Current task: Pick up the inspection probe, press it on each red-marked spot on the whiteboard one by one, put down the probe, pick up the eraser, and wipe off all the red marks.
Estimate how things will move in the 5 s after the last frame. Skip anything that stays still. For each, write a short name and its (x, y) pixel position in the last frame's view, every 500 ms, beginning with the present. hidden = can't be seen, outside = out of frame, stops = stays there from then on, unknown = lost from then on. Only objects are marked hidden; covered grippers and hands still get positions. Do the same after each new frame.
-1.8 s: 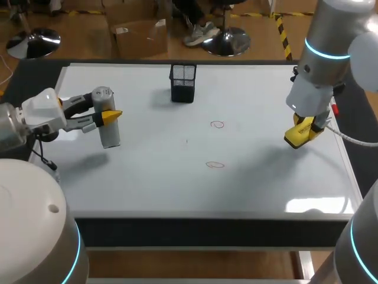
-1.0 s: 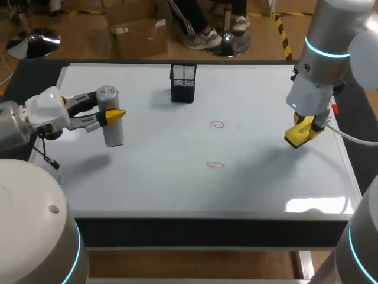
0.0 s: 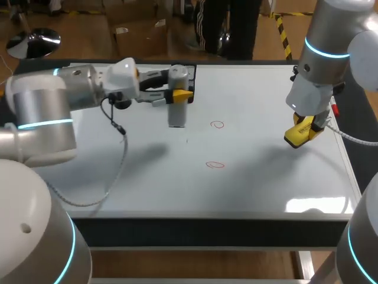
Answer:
silver inspection probe: (178, 96) (194, 97) (211, 97) (221, 98) (223, 98) (221, 98) (219, 98) (220, 89) (222, 68) (224, 47) (226, 36)
robot's left gripper: (184, 82) (213, 78) (229, 81) (229, 84) (231, 85) (226, 86) (226, 87) (228, 81) (229, 55) (233, 32) (234, 21)

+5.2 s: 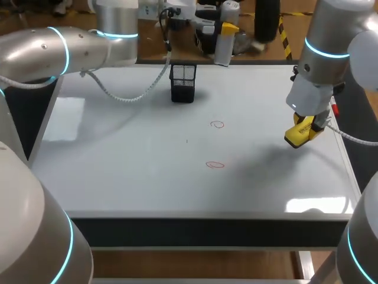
yellow whiteboard eraser: (302, 131) (298, 129) (294, 127) (260, 118) (229, 113) (210, 115) (206, 118) (213, 122) (225, 124) (238, 123) (257, 121)
robot's right gripper: (306, 130) (306, 130) (298, 126) (265, 114) (230, 111) (206, 113) (206, 116) (212, 121) (228, 124) (239, 122) (259, 118)

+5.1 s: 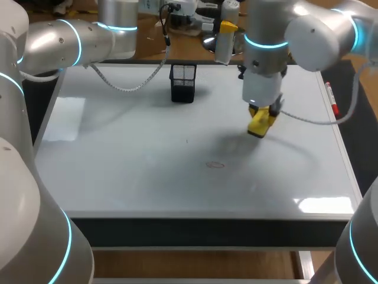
silver inspection probe: (227, 32) (227, 32) (227, 32) (227, 32) (224, 33) (221, 46) (217, 75) (211, 110) (214, 128) (219, 134) (218, 135)
yellow whiteboard eraser: (262, 121) (287, 129) (292, 131) stops
robot's left gripper: (235, 19) (235, 19) (235, 19) (235, 19) (233, 19) (229, 31) (221, 62) (220, 97) (224, 115) (227, 122) (229, 126)
robot's right gripper: (264, 119) (290, 128) (296, 130) stops

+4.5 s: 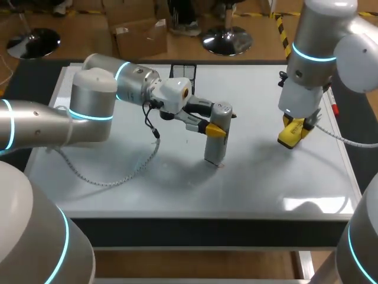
silver inspection probe: (219, 134) (218, 135) (218, 136) (215, 134) (203, 119) (175, 103) (153, 91) (143, 85) stops
yellow whiteboard eraser: (294, 132) (294, 132) (294, 132) (294, 132) (294, 132) (294, 132) (294, 132) (294, 132) (293, 133) (279, 140) (246, 152)
robot's left gripper: (227, 122) (229, 126) (226, 127) (225, 127) (211, 109) (180, 91) (157, 80) (147, 74) stops
robot's right gripper: (297, 130) (297, 130) (297, 130) (297, 130) (297, 130) (297, 130) (297, 130) (297, 130) (297, 130) (285, 137) (248, 149)

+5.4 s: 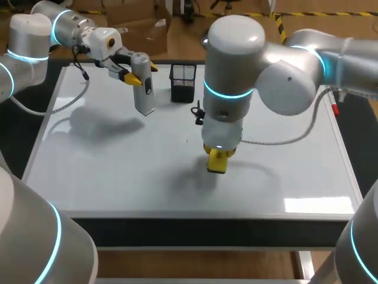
yellow whiteboard eraser: (219, 156) (204, 160) (206, 161) (217, 161) (236, 163) (243, 153) (243, 151) (241, 142) (238, 121) (235, 105) (232, 98)
robot's right gripper: (221, 153) (204, 157) (205, 159) (218, 158) (236, 159) (243, 150) (243, 146) (243, 141) (240, 119) (236, 101) (232, 92)

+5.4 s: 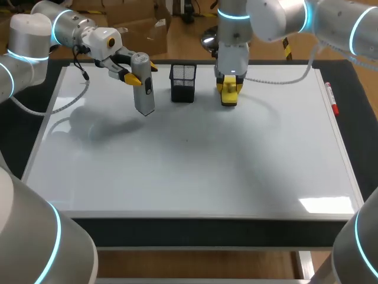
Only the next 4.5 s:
silver inspection probe: (142, 84) (142, 84) (142, 84) (142, 84) (142, 84) (142, 84) (142, 84) (147, 75) (149, 60) (156, 41)
robot's left gripper: (147, 74) (147, 74) (147, 74) (147, 74) (147, 74) (147, 74) (147, 74) (152, 70) (153, 47) (162, 27)
robot's right gripper: (230, 90) (228, 90) (236, 89) (252, 83) (271, 69) (278, 65) stops

